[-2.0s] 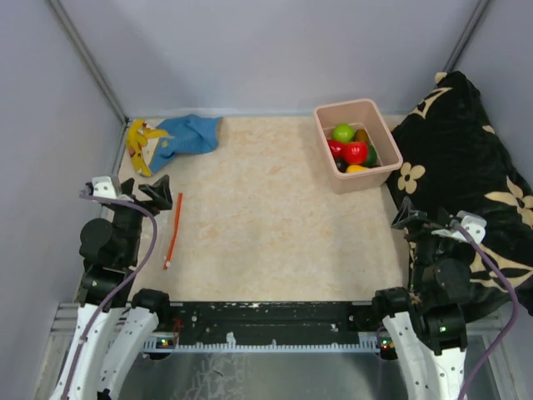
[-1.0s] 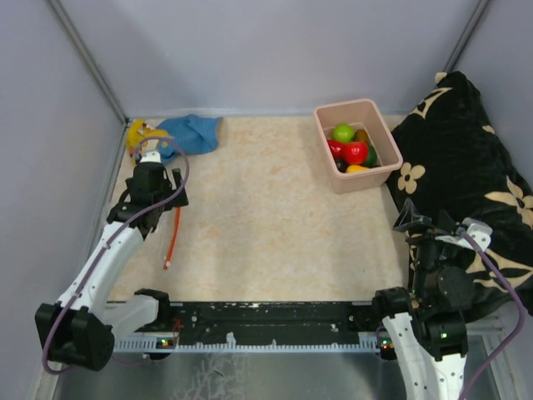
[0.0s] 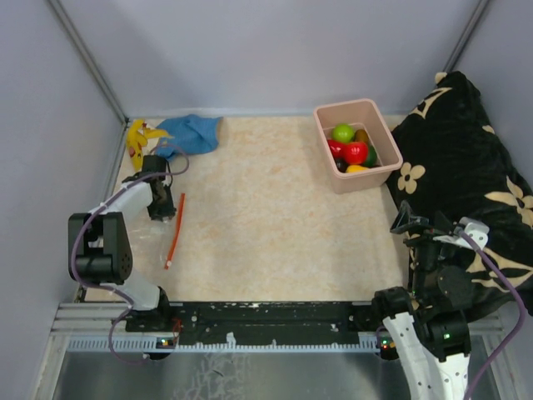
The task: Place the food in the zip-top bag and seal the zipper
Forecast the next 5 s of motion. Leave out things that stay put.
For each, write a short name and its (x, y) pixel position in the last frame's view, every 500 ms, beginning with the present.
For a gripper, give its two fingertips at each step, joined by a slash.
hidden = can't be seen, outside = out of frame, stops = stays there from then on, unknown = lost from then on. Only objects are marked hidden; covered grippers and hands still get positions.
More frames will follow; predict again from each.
clear zip-top bag with orange zipper: (151, 228) (158, 223) (188, 212) (213, 205) (244, 205) (255, 203) (259, 203) (260, 204) (262, 206) (262, 206) (256, 197)
robot's left gripper: (163, 219)/(169, 218) (175, 213)/(175, 213) (203, 201)/(203, 201) (221, 200)/(221, 200) (245, 196)/(245, 196) (253, 196)/(253, 196) (257, 197)/(257, 197) (258, 198)/(258, 198) stops
robot's right gripper: (406, 200)/(437, 209) (398, 199)/(429, 206) (360, 198)/(389, 194) (329, 201)/(350, 195) (302, 207)/(317, 199) (280, 208)/(293, 202) (273, 205)/(277, 203) stops

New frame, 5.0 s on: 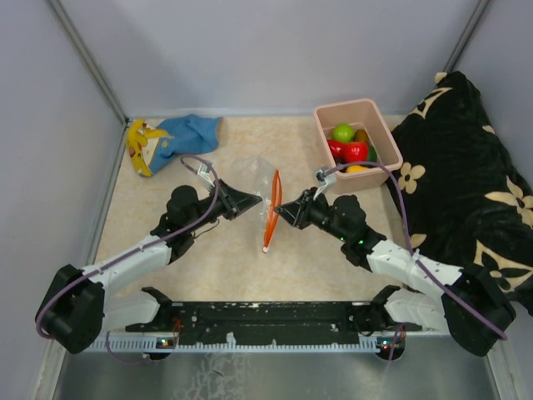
clear zip-top bag with orange zipper: (256, 197) (256, 197) (257, 193) (271, 197) (284, 193) (281, 193) stops
robot's left gripper: (261, 198)/(261, 198) (261, 199)/(261, 199) (264, 201)/(264, 201) (260, 197)/(260, 197) (264, 203)/(273, 203) (267, 208)/(285, 211) (266, 210)/(285, 215) (259, 207)/(278, 211) (262, 211)/(282, 217) (258, 208)/(278, 213) (254, 204)/(270, 206)
robot's right gripper: (275, 207)/(278, 206) (277, 211)/(279, 210) (276, 212)/(276, 211) (288, 211)/(288, 211) (287, 206)/(287, 206) (284, 207)/(285, 207) (287, 208)/(287, 208) stops

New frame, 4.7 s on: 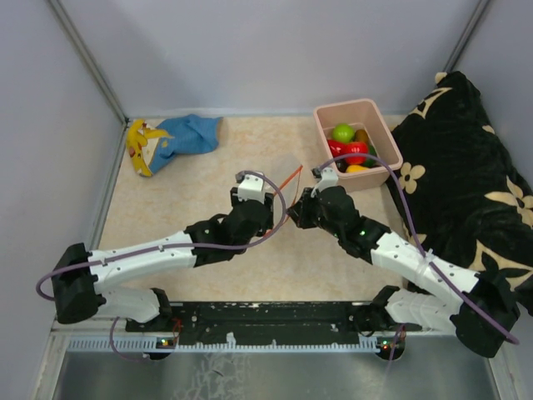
clear zip-top bag with orange zipper: (279, 193) (277, 194) (280, 194) (281, 193) (274, 195) (273, 200) (273, 206) (271, 209) (264, 203) (256, 194) (245, 185)
robot's left gripper: (254, 202)/(272, 205) (262, 208)/(267, 209) (276, 212)/(276, 212) (263, 205)/(263, 205) (247, 200)/(247, 200) (258, 207)/(258, 207) (252, 200)/(259, 202) (259, 199)/(261, 199) (243, 187)/(243, 187) (239, 187)/(239, 187) (232, 177)/(232, 177)
robot's right gripper: (288, 210)/(288, 210) (288, 210)/(288, 210) (284, 208)/(289, 208) (296, 209)/(296, 209) (290, 209)/(293, 208) (283, 194)/(288, 193) (285, 195)/(285, 195) (283, 204)/(283, 204) (286, 200)/(287, 200) (272, 195)/(278, 193) (284, 175)/(302, 169)

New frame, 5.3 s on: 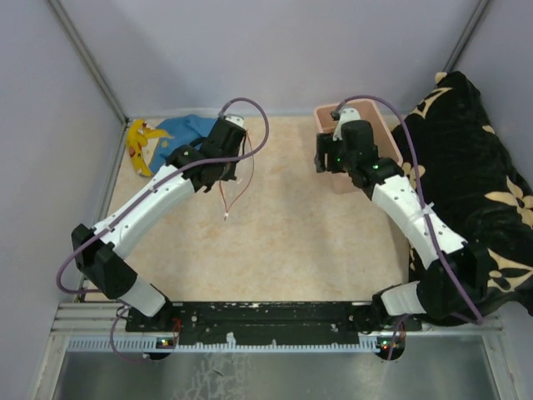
clear zip-top bag with orange zipper: (235, 175) (229, 182) (227, 186) (230, 186) (231, 186) (231, 186) (231, 186) (231, 186) (233, 186) stops
red apple: hidden hidden hidden hidden (327, 186) (329, 186) (329, 186) (328, 186) (307, 176) (287, 168) (272, 171)
pink plastic bin: (357, 145) (356, 145) (347, 157) (333, 176) stops
light green round fruit: hidden (343, 134) hidden (327, 162) (325, 162) (325, 162) (325, 162) (325, 162) hidden hidden hidden
brown kiwi: hidden hidden (356, 150) (343, 169) hidden hidden hidden hidden hidden hidden hidden
yellow fruit: hidden (356, 171) hidden (329, 203) (329, 203) (329, 203) (329, 203) (329, 203) (329, 203) (329, 203) hidden
robot's left gripper: (225, 170)/(225, 170) (216, 177)/(216, 177) (218, 182)/(218, 182) (221, 182)/(221, 182) (222, 182)/(222, 182) (222, 182)/(222, 182) (222, 182)/(222, 182) (223, 182)/(223, 182) (224, 182)/(224, 182) (228, 183)/(228, 183) (232, 183)/(232, 183)
robot's right gripper: (316, 160)/(336, 157) (324, 165)/(343, 163) (303, 186)/(322, 182) (284, 210)/(302, 204) (305, 193)/(331, 186) (319, 174)/(347, 173) (316, 181)/(344, 180) (318, 184)/(342, 184) (313, 170)/(338, 169) (273, 168)/(296, 163) (249, 166)/(268, 162)

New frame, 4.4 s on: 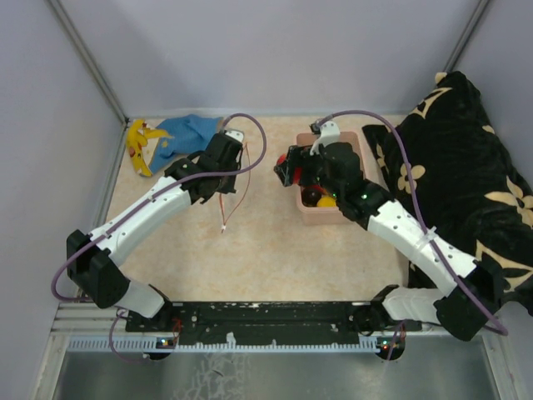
clear zip-top bag with orange zipper: (234, 187) (235, 189) (237, 191) (232, 194) (222, 199) (221, 201) (227, 201) (230, 201) (229, 204) (229, 207) (240, 203)
red apple: (289, 168) (274, 171) (259, 174) (252, 182) (252, 193) (259, 196) (270, 194) (277, 193) (273, 196) (269, 199) (270, 200)
robot's left gripper: (227, 183)/(227, 183) (231, 182)/(231, 182) (233, 184)/(233, 184) (237, 182)/(237, 182) (241, 184)/(241, 184) (250, 188)/(250, 188) (259, 190)/(259, 190) (259, 192)/(259, 192) (259, 193)/(259, 193) (266, 196)/(266, 196) (259, 190)/(259, 190)
robot's right gripper: (277, 167)/(301, 163) (251, 167)/(271, 163) (239, 169)/(256, 165) (245, 178)/(264, 174) (243, 195)/(261, 183) (238, 209)/(254, 190) (249, 198)/(268, 184) (264, 194)/(285, 183) (258, 205)/(276, 189) (253, 206)/(269, 189) (259, 209)/(276, 196)

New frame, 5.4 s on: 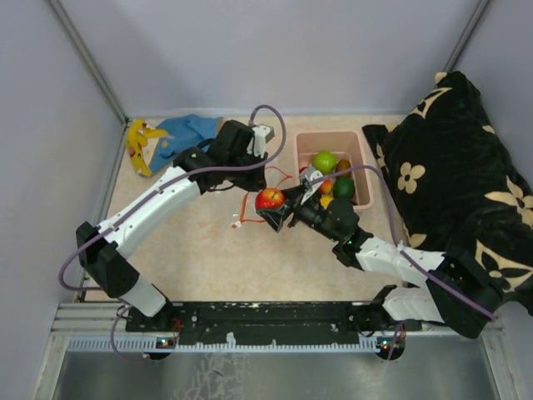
clear zip-top bag with orange zipper: (252, 198) (253, 199) (256, 198) (261, 194) (264, 191) (266, 192) (263, 199) (261, 199) (258, 195) stops
red apple: (270, 202) (280, 198) (286, 196) (281, 198) (278, 197) (277, 193) (270, 197) (265, 199) (261, 200) (256, 201) (253, 204)
robot's left gripper: (266, 187)/(266, 187) (274, 188)/(274, 188) (265, 187)/(265, 187) (261, 183)/(261, 183) (263, 179)/(263, 179) (266, 179)/(266, 179) (274, 186)/(274, 186) (262, 189)/(262, 189) (251, 182)/(251, 182) (251, 182)/(251, 182) (229, 177)/(229, 177)
robot's right gripper: (259, 207)/(275, 192) (262, 209)/(279, 193) (274, 200)/(293, 186) (267, 209)/(283, 190) (268, 206)/(283, 187) (265, 197)/(281, 180) (257, 200)/(273, 184) (257, 202)/(276, 185) (262, 188)/(284, 173) (276, 186)/(283, 183) (278, 163)/(278, 163)

